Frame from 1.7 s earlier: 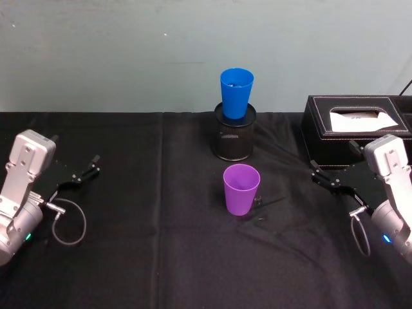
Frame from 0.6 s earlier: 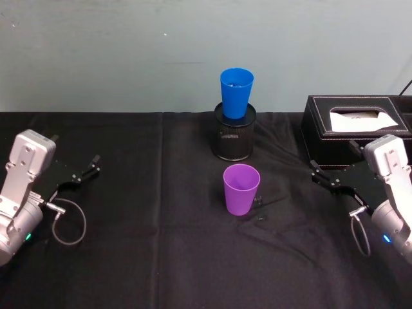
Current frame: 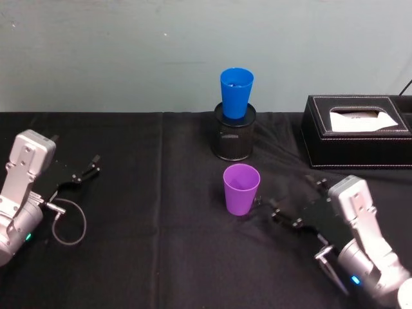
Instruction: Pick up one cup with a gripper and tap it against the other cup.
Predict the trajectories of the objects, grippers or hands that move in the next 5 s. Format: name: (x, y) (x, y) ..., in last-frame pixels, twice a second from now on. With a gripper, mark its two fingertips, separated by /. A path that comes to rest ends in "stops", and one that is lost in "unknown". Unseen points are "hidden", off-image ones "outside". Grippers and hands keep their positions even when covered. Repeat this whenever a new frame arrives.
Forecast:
purple plastic cup: (241, 189) (241, 189) (241, 189) (242, 183) (243, 174) (251, 151) stops
robot's right gripper: (272, 203)/(306, 179) (233, 201)/(265, 180) (220, 193)/(252, 174) (221, 189)/(248, 174) (227, 173)/(251, 159) (233, 148)/(258, 136) stops

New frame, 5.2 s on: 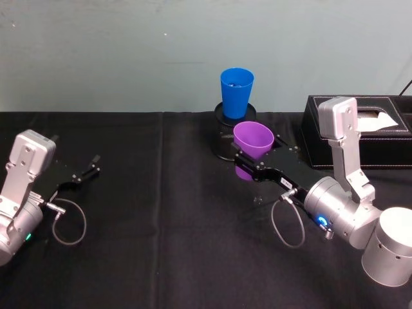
purple plastic cup: (252, 149) (252, 149) (252, 149) (252, 149) (252, 149) (252, 149) (251, 145) (251, 141) (249, 129) (242, 118) (247, 111)
robot's right gripper: (234, 147)/(259, 135) (234, 147)/(259, 135) (234, 147)/(259, 135) (234, 147)/(259, 135) (234, 147)/(259, 135) (234, 147)/(259, 135) (234, 147)/(259, 135) (234, 144)/(259, 133) (232, 123)/(256, 116) (226, 112)/(249, 106) (230, 105)/(254, 99)

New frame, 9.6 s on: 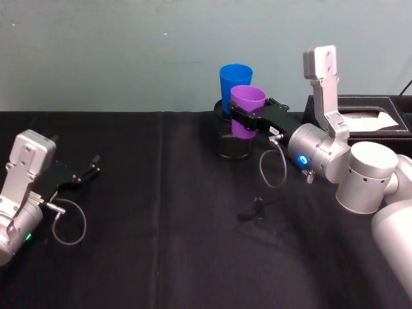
purple plastic cup: (247, 111) (247, 111) (247, 111) (247, 111) (247, 111) (247, 111) (247, 111) (247, 112) (247, 116) (247, 120) (245, 134)
robot's right gripper: (230, 105)/(254, 98) (230, 105)/(254, 98) (230, 105)/(254, 98) (230, 105)/(254, 98) (230, 105)/(254, 98) (230, 105)/(254, 98) (230, 105)/(254, 98) (230, 105)/(254, 98) (230, 105)/(254, 98) (230, 105)/(254, 98) (226, 138)/(250, 129)

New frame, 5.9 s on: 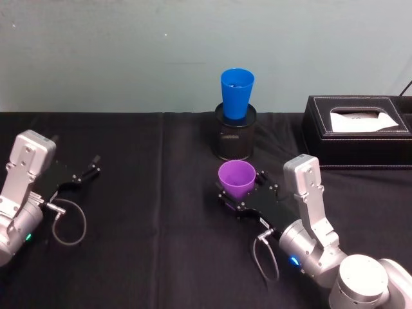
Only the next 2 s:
robot's right gripper: (218, 185)/(245, 170) (226, 163)/(261, 146) (282, 136)/(321, 128) (280, 141)/(319, 133) (281, 141)/(319, 133)

